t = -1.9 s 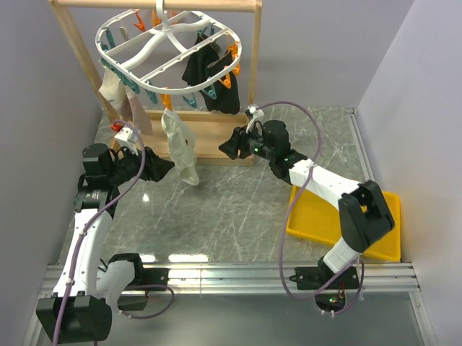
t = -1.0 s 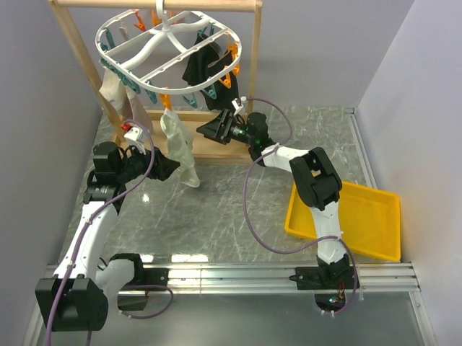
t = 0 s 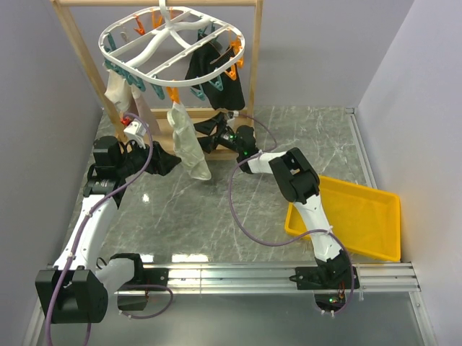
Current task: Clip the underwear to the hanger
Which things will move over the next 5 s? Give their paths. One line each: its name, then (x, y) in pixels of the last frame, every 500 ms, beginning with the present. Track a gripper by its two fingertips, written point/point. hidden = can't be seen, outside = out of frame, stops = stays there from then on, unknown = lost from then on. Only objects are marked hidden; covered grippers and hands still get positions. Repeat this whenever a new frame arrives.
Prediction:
pale green underwear: (188, 143) (181, 140) (191, 143) (197, 144) (199, 142) (194, 140) (188, 132) (182, 133) stops
robot's left gripper: (165, 153)/(180, 159) (165, 152)/(180, 158) (164, 154)/(179, 158) (170, 159)/(175, 159) (192, 159)/(193, 159) (204, 146)/(205, 146) (202, 142)/(203, 142) (185, 143)/(187, 142) (180, 154)/(182, 152) (177, 152)/(180, 151) (175, 152)/(178, 151)
robot's right gripper: (190, 127)/(190, 140) (193, 138)/(193, 138) (206, 132)/(206, 132) (222, 138)/(222, 138) (221, 153)/(221, 153) (202, 180)/(202, 180) (203, 173)/(203, 173) (203, 170)/(203, 170) (199, 167)/(199, 167) (195, 169)/(195, 168) (193, 170)/(197, 167)

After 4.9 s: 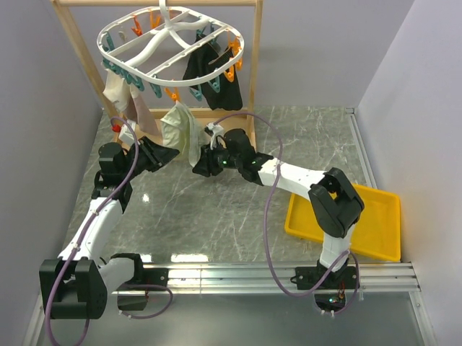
white round clip hanger: (170, 48) (170, 48) (170, 48) (170, 48) (170, 48) (171, 48) (171, 47) (171, 47) (174, 47) (180, 48) (180, 48)
robot's left gripper: (175, 152)/(178, 151) (173, 153)/(179, 150) (170, 143)/(178, 148) (212, 131)/(222, 142) (220, 104)/(237, 113) (209, 90)/(229, 97) (217, 86)/(234, 92) (223, 85)/(228, 86) (219, 87)/(223, 89) (217, 94)/(221, 96) (216, 96)/(219, 98)
robot's right gripper: (193, 170)/(197, 168) (199, 168)/(204, 163) (221, 150)/(230, 142) (243, 104)/(252, 99) (257, 92)/(267, 88) (256, 90)/(266, 87) (259, 89)/(269, 86) (257, 90)/(267, 86) (240, 89)/(251, 82) (216, 95)/(226, 84) (205, 88)/(216, 79)

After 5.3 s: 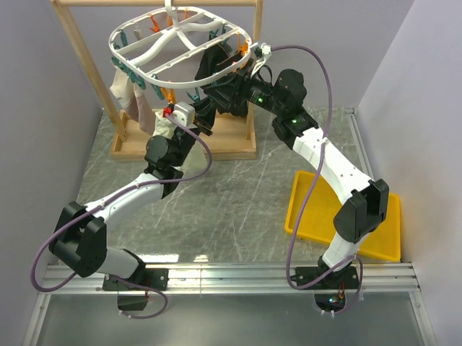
robot's left gripper: (215, 96)/(219, 98) (214, 98)/(221, 102) (210, 117)/(225, 138) (208, 151)/(205, 176) (187, 156)/(182, 177) (173, 148)/(172, 167) (175, 146)/(174, 163) (177, 144)/(174, 159) (177, 144)/(173, 158) (180, 145)/(177, 159) (182, 142)/(178, 157)

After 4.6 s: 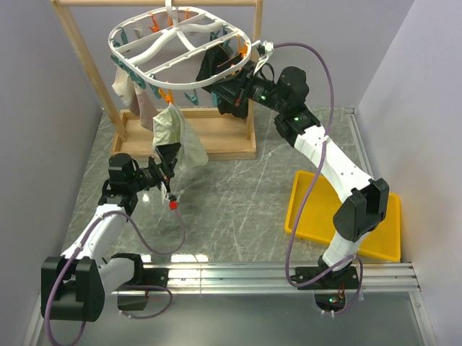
pale green underwear: (178, 138) (177, 138) (179, 138) (178, 138) (179, 138) (179, 138) (179, 136) (181, 134) (193, 131) (196, 133) (195, 136)
robot's left gripper: (181, 145)/(177, 159) (182, 142)/(179, 157) (184, 141)/(181, 157) (187, 140)/(183, 157) (190, 138)/(186, 155) (198, 140)/(192, 157) (200, 147)/(196, 155) (200, 141)/(200, 141) (211, 121)/(211, 121) stops

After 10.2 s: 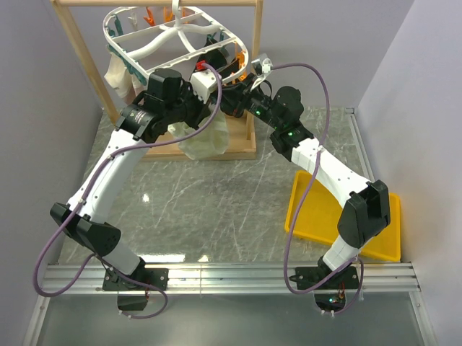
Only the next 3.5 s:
pale green underwear: (201, 133) (198, 132) (199, 131) (201, 130) (204, 127) stops
robot's left gripper: (209, 112)/(209, 112) (207, 110)/(207, 110) (206, 110)/(206, 110) (206, 114)/(208, 116) (201, 113)/(210, 128) (188, 106)/(208, 131) (148, 115)/(176, 127) (140, 161)/(166, 166)
robot's right gripper: (212, 91)/(213, 90) (210, 93)/(213, 90) (208, 96)/(214, 91) (205, 101)/(217, 92) (208, 103)/(221, 94) (230, 104)/(245, 94) (261, 124)/(282, 111) (277, 165)/(298, 157)

